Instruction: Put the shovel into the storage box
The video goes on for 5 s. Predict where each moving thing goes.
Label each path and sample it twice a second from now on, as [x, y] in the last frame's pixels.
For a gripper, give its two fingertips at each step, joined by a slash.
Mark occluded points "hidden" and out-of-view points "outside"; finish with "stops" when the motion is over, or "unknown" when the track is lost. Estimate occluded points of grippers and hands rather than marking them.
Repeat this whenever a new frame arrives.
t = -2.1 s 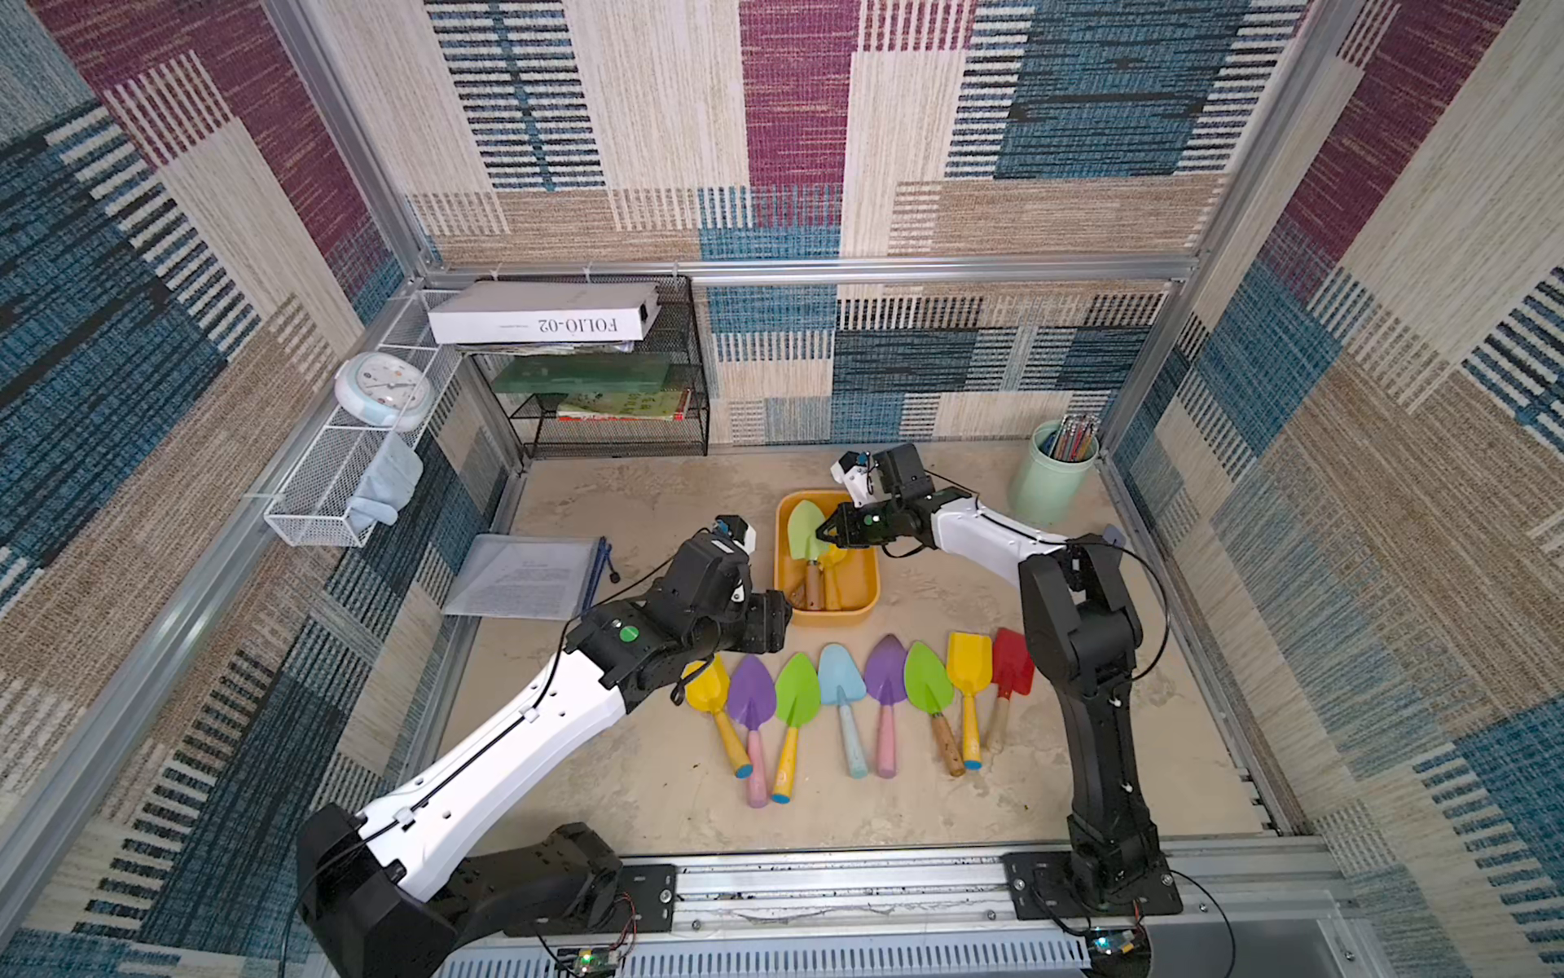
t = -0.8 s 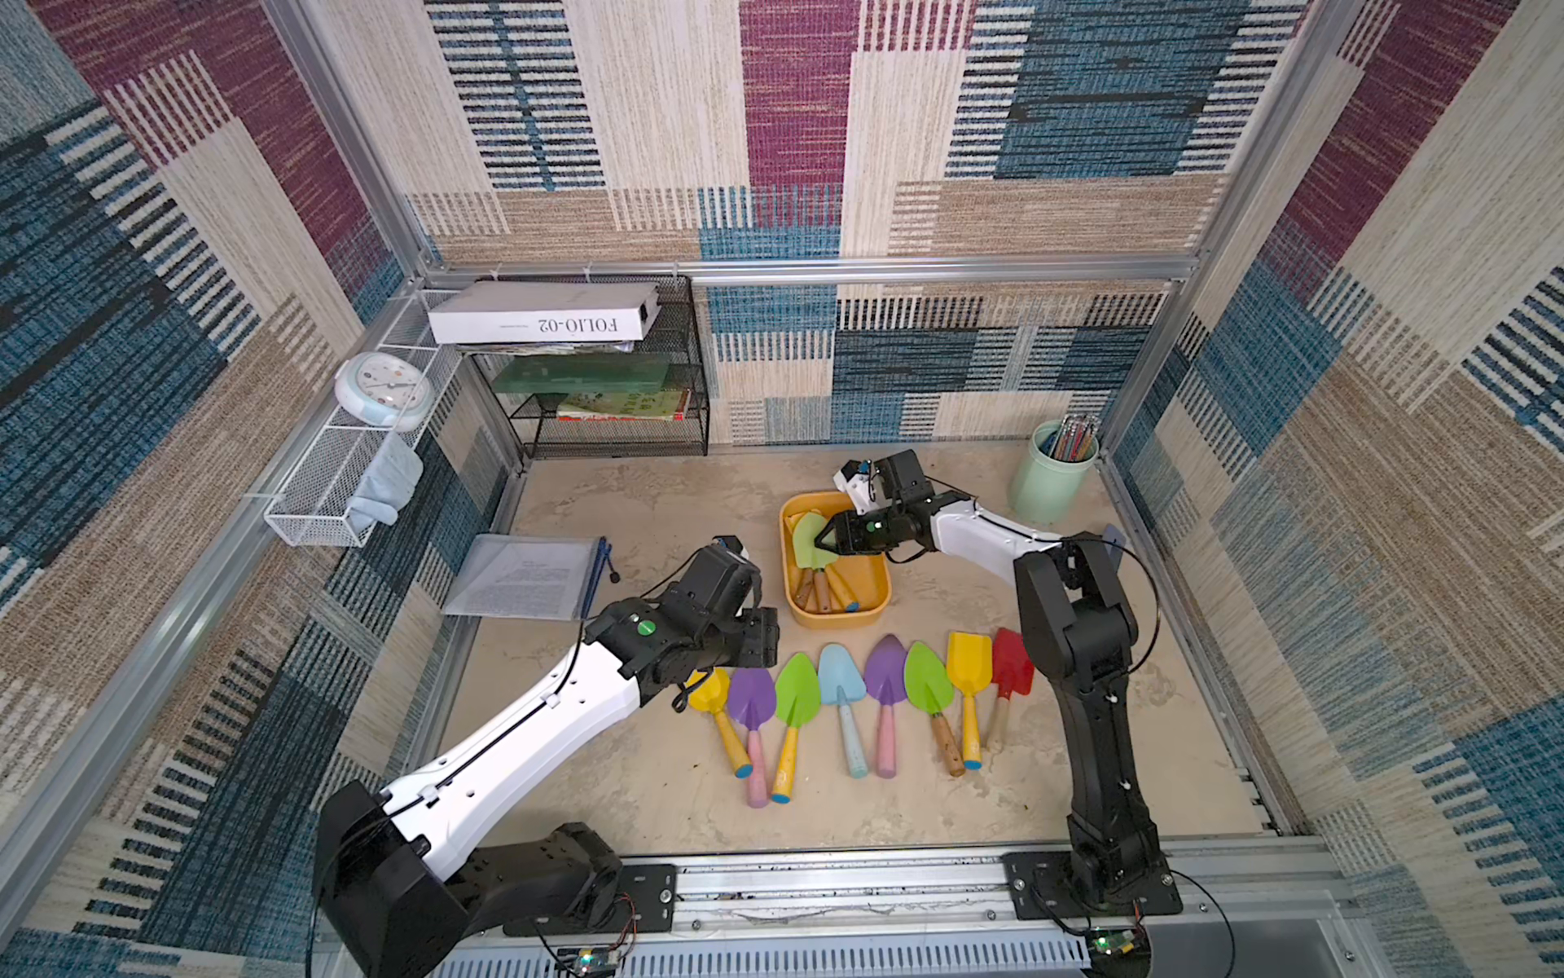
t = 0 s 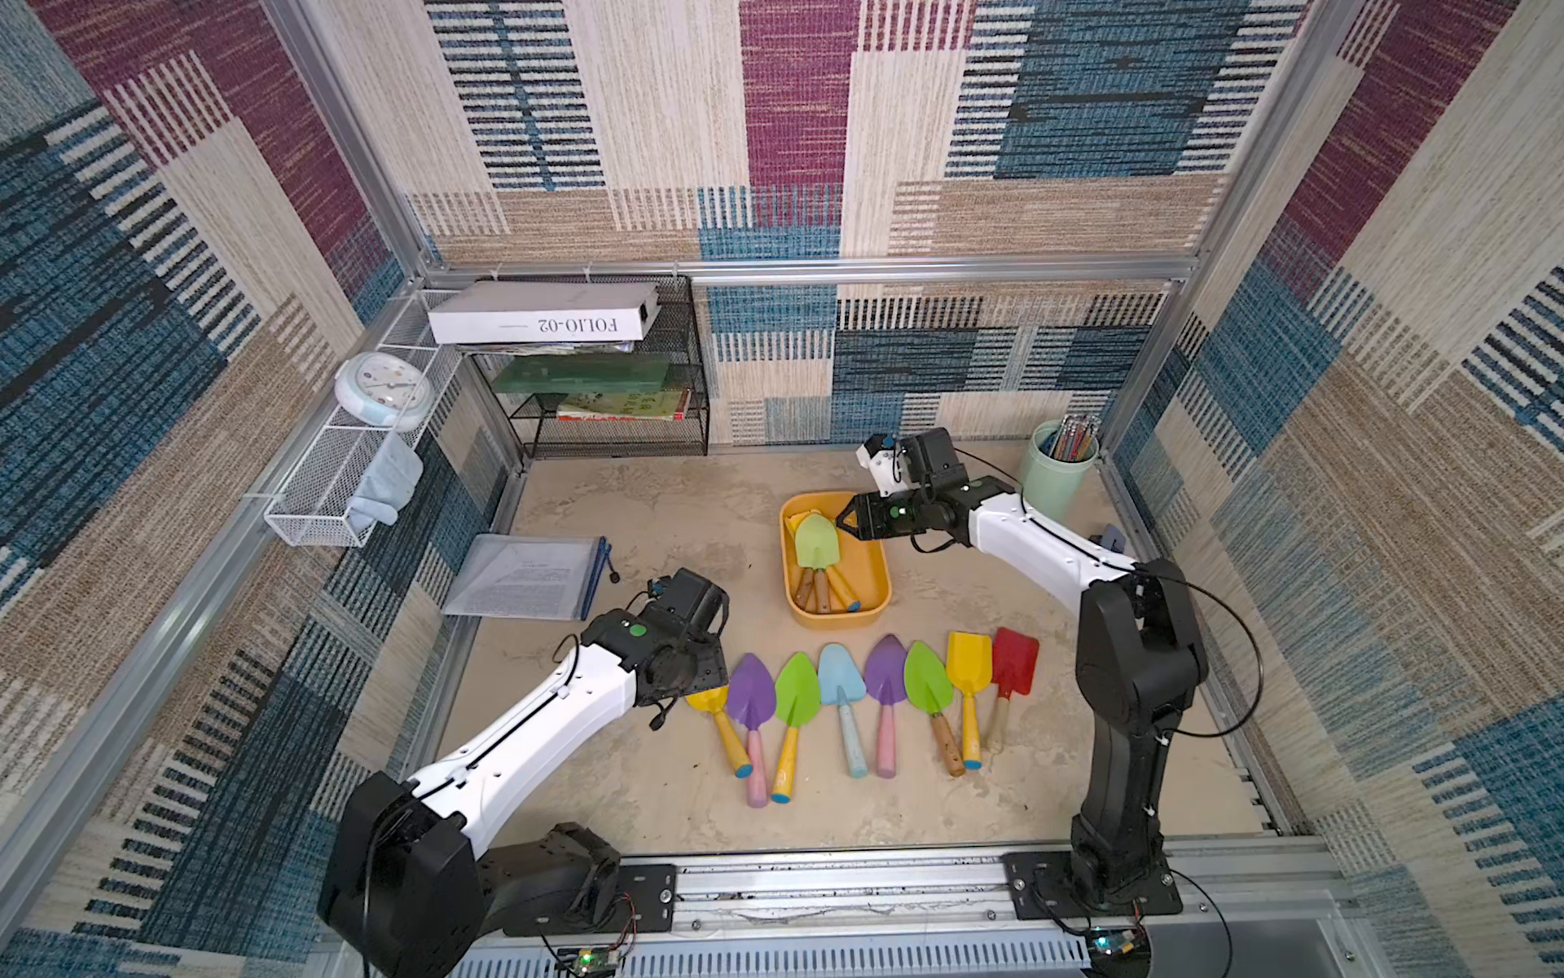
yellow shovel with blue-tipped handle: [719, 707] [719, 707] [719, 704] [717, 706] [716, 705] [716, 702] [701, 687] [710, 659] [732, 615] [755, 598] [762, 599]
robot's left gripper: [665, 681]/[713, 668] [669, 703]/[709, 686] [671, 708]/[698, 693] [683, 691]/[699, 682] [700, 673]/[700, 673] [682, 677]/[684, 677] [665, 657]/[666, 656] [682, 633]/[683, 632] [707, 588]/[708, 588] [731, 571]/[732, 570] [738, 574]/[739, 573]
robot's right gripper: [837, 521]/[857, 519] [856, 538]/[877, 534] [863, 558]/[882, 554] [862, 559]/[881, 555] [861, 561]/[879, 558] [858, 566]/[876, 563] [845, 570]/[861, 566] [820, 586]/[831, 580] [794, 595]/[803, 587] [760, 586]/[768, 579] [764, 579]/[764, 579]

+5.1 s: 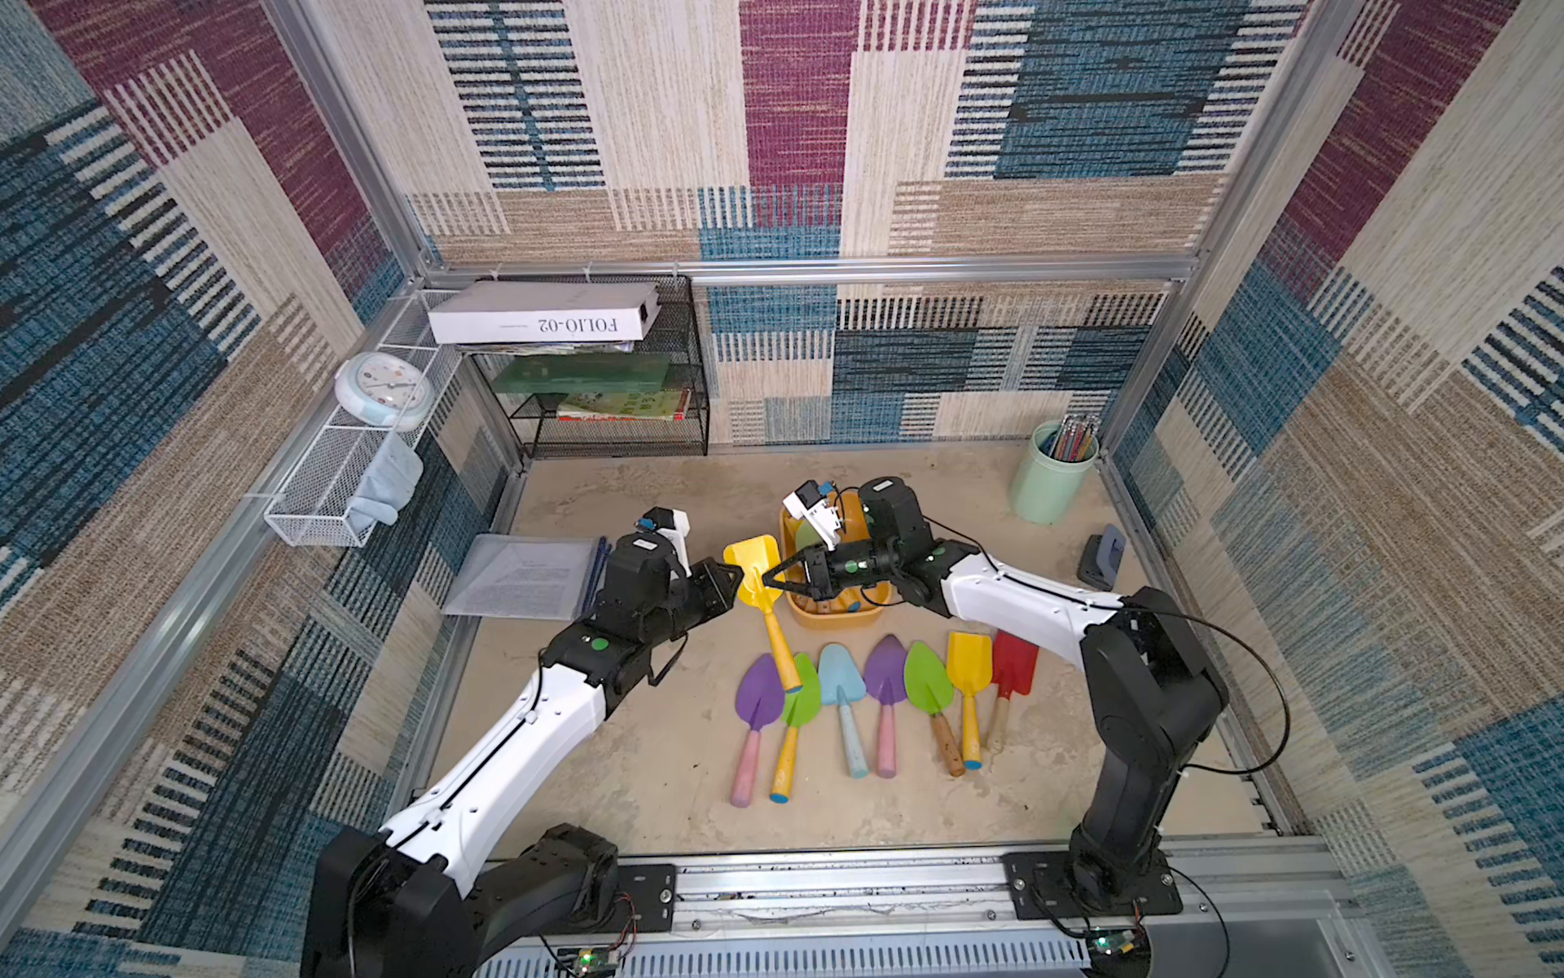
yellow shovel with blue-tipped handle: [762, 599] [779, 565] [831, 533] [836, 536] [841, 540] [845, 543] stops
robot's left gripper: [736, 576]/[743, 572] [724, 583]/[753, 570] [713, 593]/[746, 581] [713, 596]/[746, 585] [714, 598]/[748, 587] [715, 599]/[749, 588] [714, 602]/[748, 591] [708, 641]/[744, 627] [718, 716]/[758, 708] [715, 754]/[757, 750] [722, 774]/[762, 772]
robot's right gripper: [764, 579]/[764, 579] [785, 545]/[786, 544] [837, 518]/[838, 518] [853, 520]/[854, 520] [854, 526]/[855, 526] [851, 528]/[859, 527] [848, 528]/[864, 526] [847, 515]/[863, 511] [864, 551]/[882, 546] [872, 591]/[889, 586] [870, 600]/[887, 595]

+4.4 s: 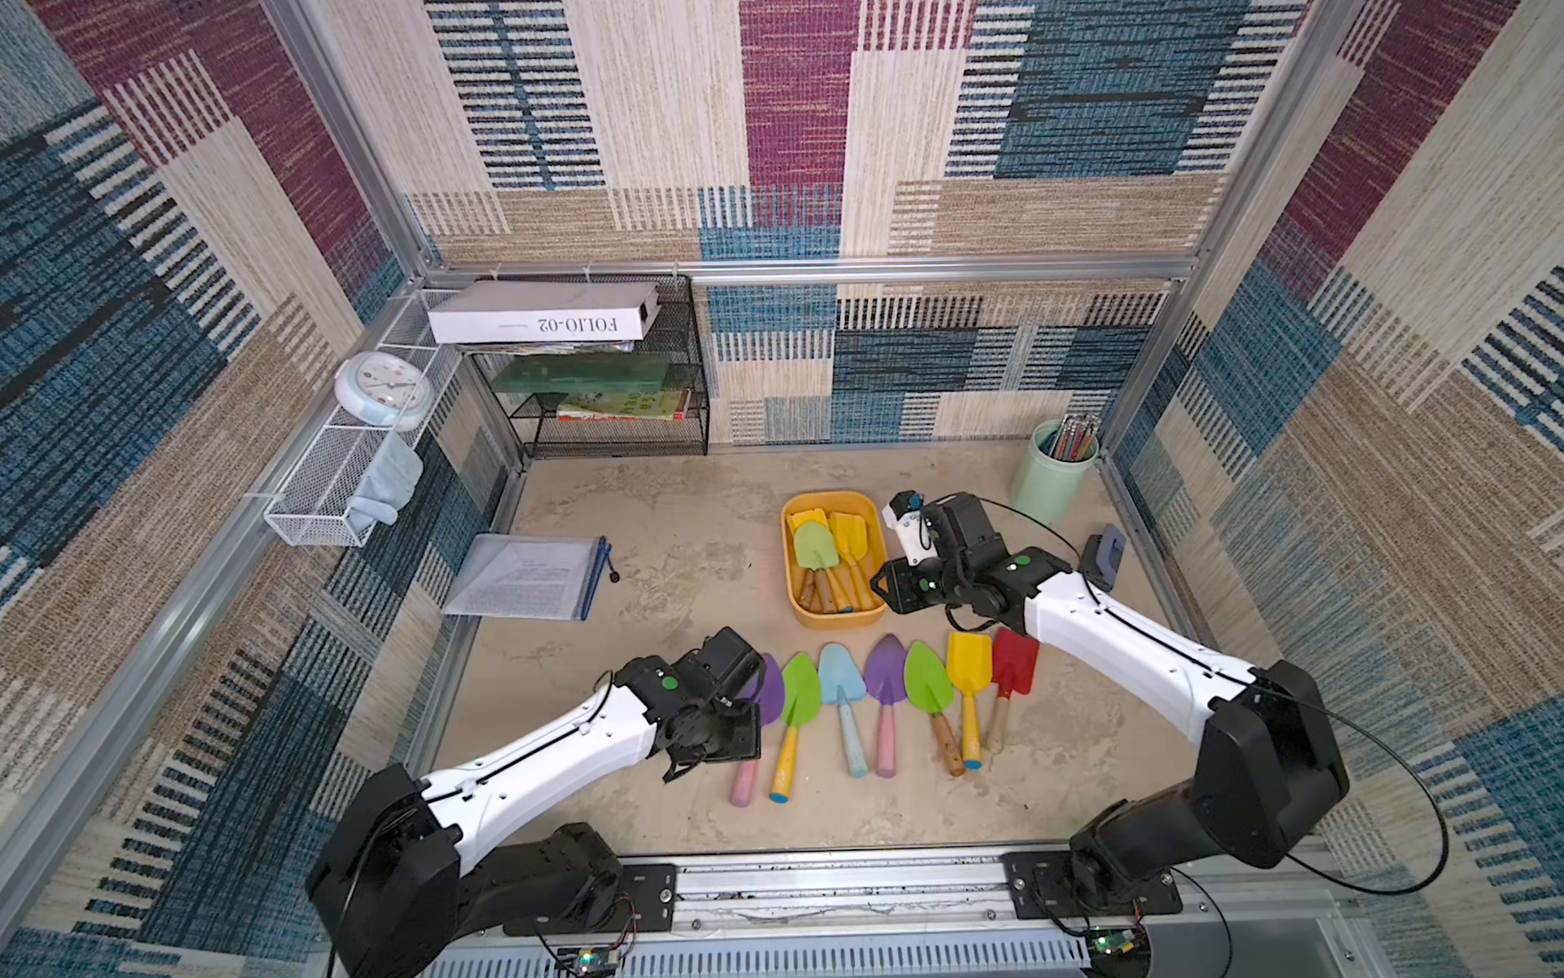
purple shovel with pink handle: [755, 716] [750, 715] [745, 714] [750, 685] [784, 631] [805, 610] [809, 599] [809, 582] [831, 533] [843, 521] [845, 528]
robot's left gripper: [716, 749]/[758, 745] [720, 771]/[760, 769] [736, 780]/[747, 779] [738, 750]/[755, 749] [771, 698]/[788, 699] [797, 676]/[814, 677] [800, 673]/[817, 675] [793, 664]/[830, 668] [759, 663]/[808, 668] stops
robot's right gripper: [872, 585]/[889, 580] [870, 600]/[888, 595] [871, 601]/[888, 597] [866, 605]/[883, 601] [834, 593]/[851, 588] [824, 593]/[841, 588] [822, 584]/[822, 584] [816, 566]/[817, 566] [840, 515]/[840, 515] [853, 499]/[854, 499] [851, 511]/[852, 511]

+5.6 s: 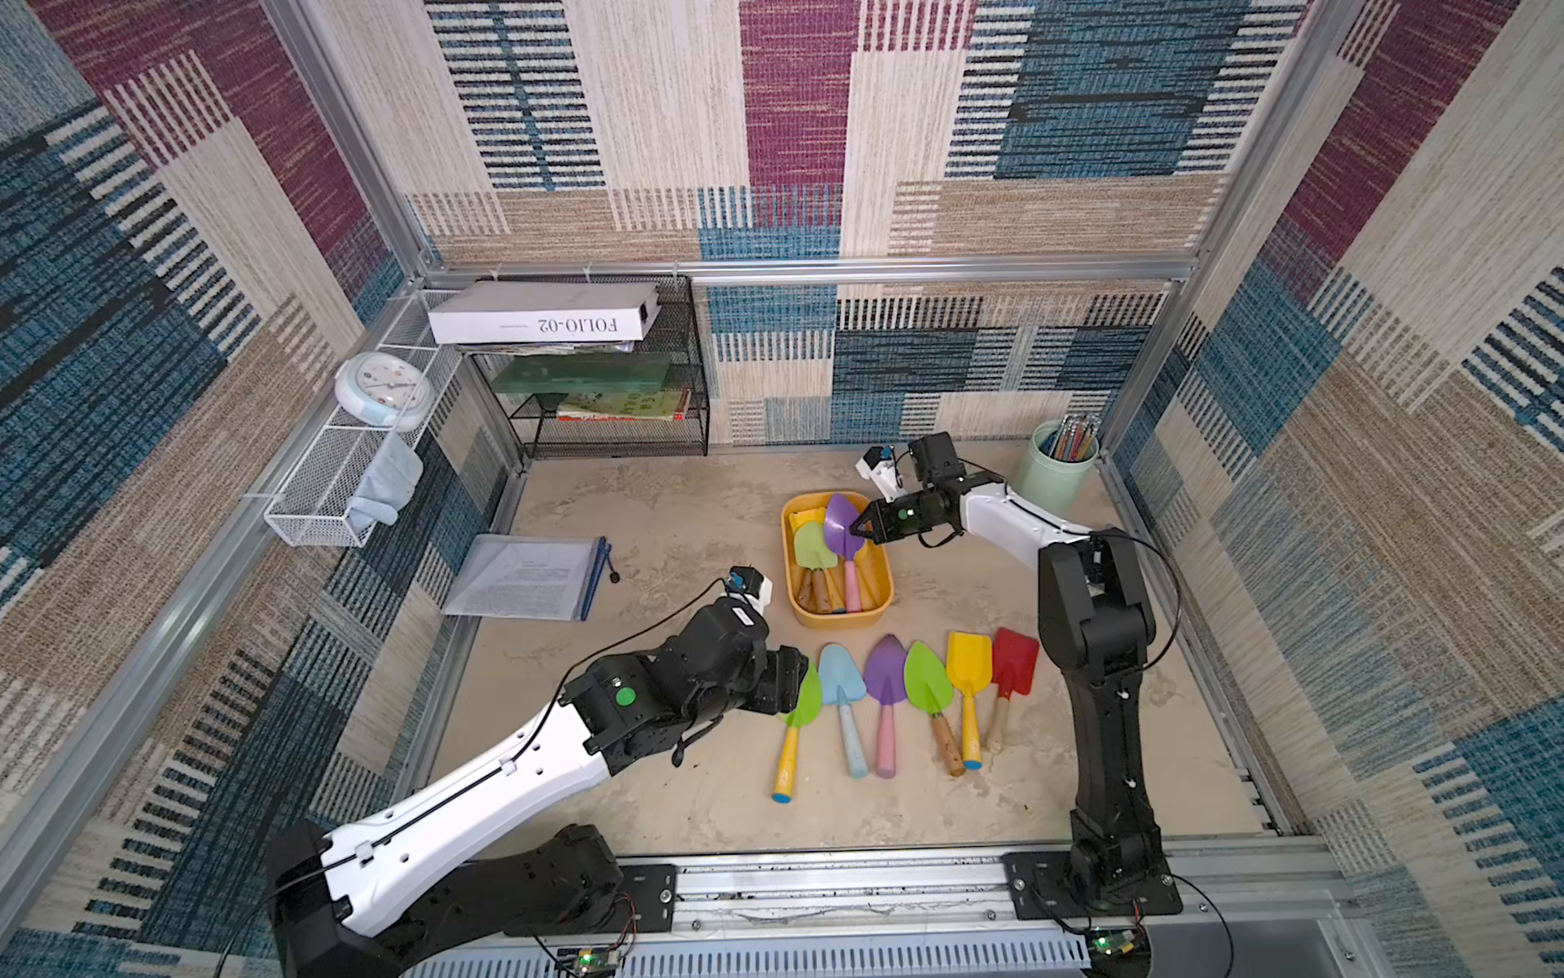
green shovel with yellow handle: [794, 714] [794, 714] [794, 714] [794, 714] [794, 714] [794, 714] [792, 707] [800, 665] [810, 632] [811, 613] [813, 594]
robot's left gripper: [757, 657]/[806, 664] [761, 659]/[810, 666] [759, 680]/[808, 687] [756, 702]/[804, 707] [763, 741]/[807, 744] [768, 773]/[807, 777] [776, 774]/[789, 775] [780, 733]/[797, 735] [799, 678]/[816, 680] [804, 667]/[821, 670] [804, 665]/[826, 667]
robot's right gripper: [851, 530]/[852, 529] [846, 529]/[856, 526] [852, 526]/[864, 524] [865, 519]/[879, 516] [881, 551]/[896, 547] [886, 582]/[903, 578] [885, 591]/[902, 587] [867, 590]/[885, 586] [838, 593]/[856, 588] [832, 588]/[842, 585] [831, 575]/[831, 575]

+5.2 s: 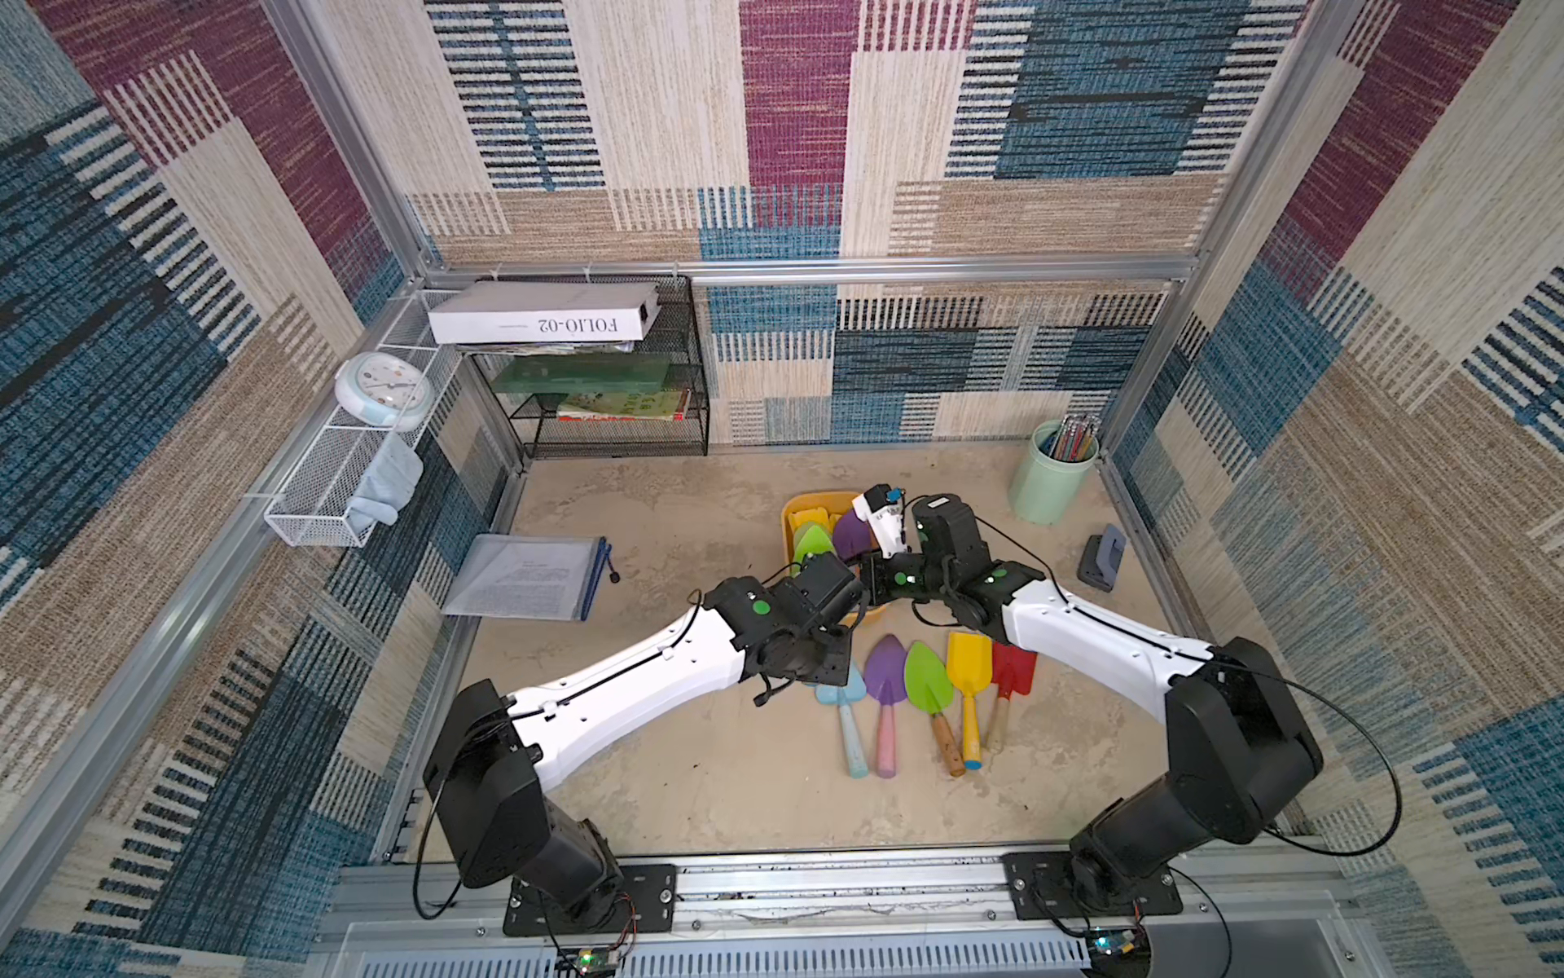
green shovel with yellow handle: [814, 587] [819, 550] [827, 524] [831, 526] [833, 537] stops
robot's left gripper: [804, 659]/[842, 663] [791, 657]/[838, 664] [778, 646]/[830, 658] [776, 645]/[828, 657] [771, 645]/[823, 656] [773, 647]/[825, 658] [774, 649]/[826, 659] [781, 655]/[832, 666] [794, 652]/[843, 659] [813, 654]/[859, 661] [819, 658]/[864, 666]
robot's right gripper: [830, 571]/[830, 571] [830, 533]/[831, 533] [840, 505]/[840, 504] [842, 506]/[842, 506] [842, 524]/[842, 524] [840, 530]/[845, 530] [843, 526]/[856, 525] [884, 529]/[902, 528] [956, 601]/[978, 605] [986, 698]/[1010, 705] [999, 733]/[1026, 744]

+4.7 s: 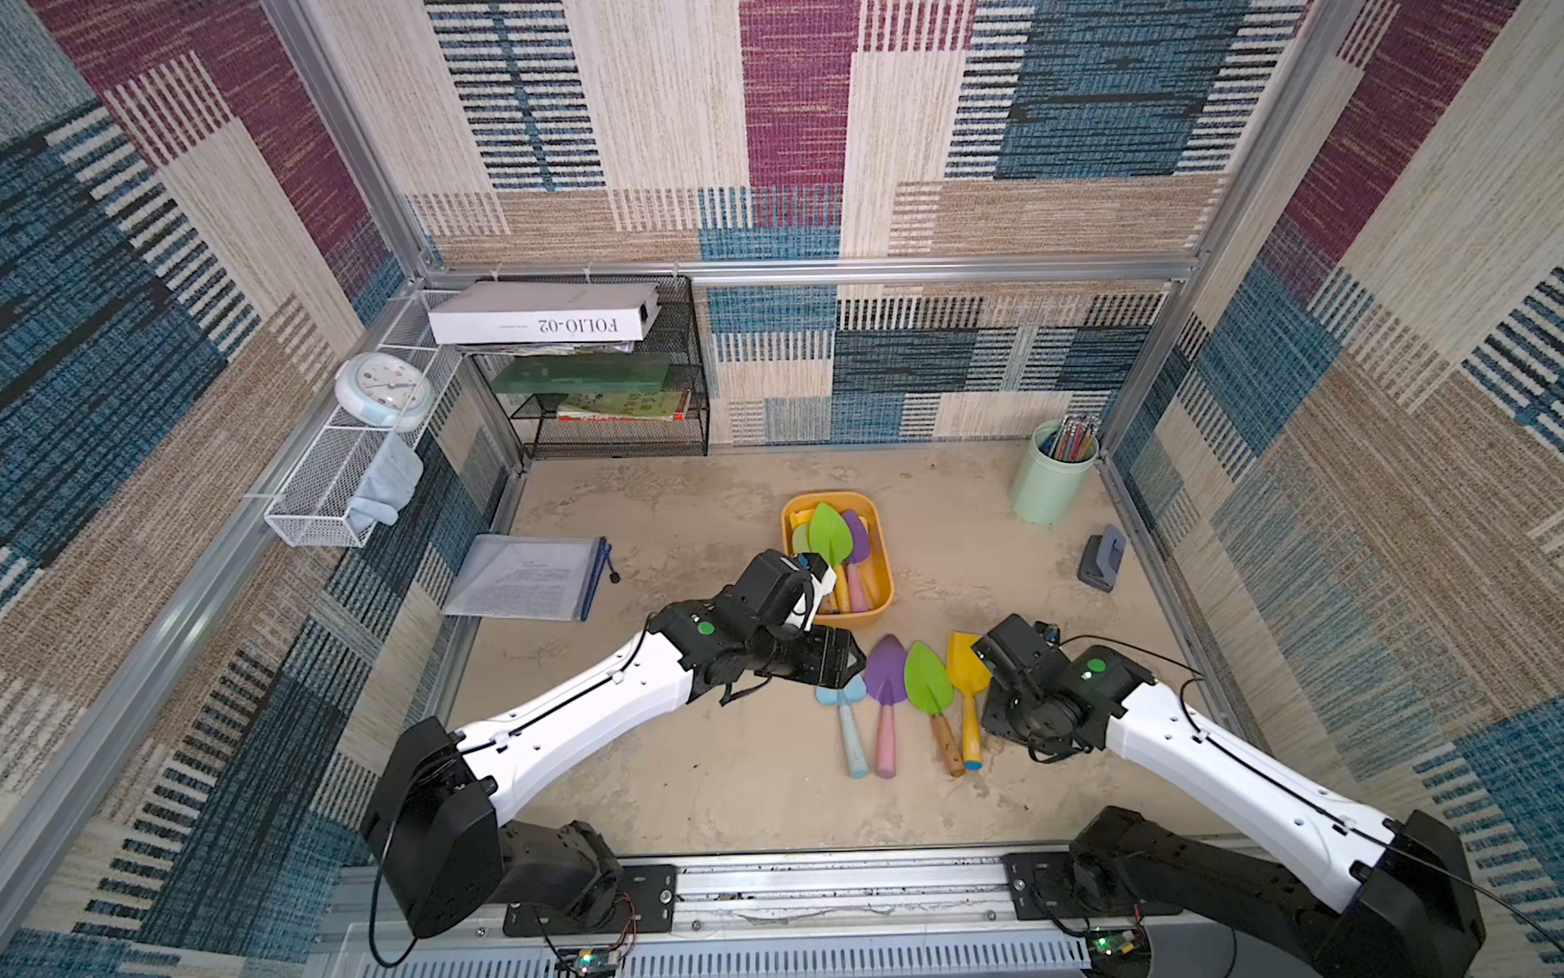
red shovel with wooden handle: hidden [1009, 677] [1009, 677] [1013, 669] [991, 630] [927, 603] [892, 599] [883, 593] [879, 590] [866, 585] [853, 562]
robot's left gripper: [819, 656]/[864, 663] [818, 659]/[862, 668] [816, 657]/[860, 666] [814, 657]/[859, 667] [827, 655]/[870, 664] [857, 618]/[895, 624] [864, 604]/[897, 608] [863, 599]/[874, 600] [868, 589]/[870, 589] [850, 584]/[851, 583] [834, 543]/[835, 543]
robot's right gripper: [997, 718]/[1021, 727] [992, 731]/[1020, 742] [982, 726]/[1008, 736] [993, 733]/[1001, 737] [987, 689]/[1000, 692] [936, 676]/[947, 675] [909, 675]/[920, 672] [900, 672]/[910, 669] [897, 671]/[908, 668] [891, 662]/[919, 656] [901, 665]/[928, 659]

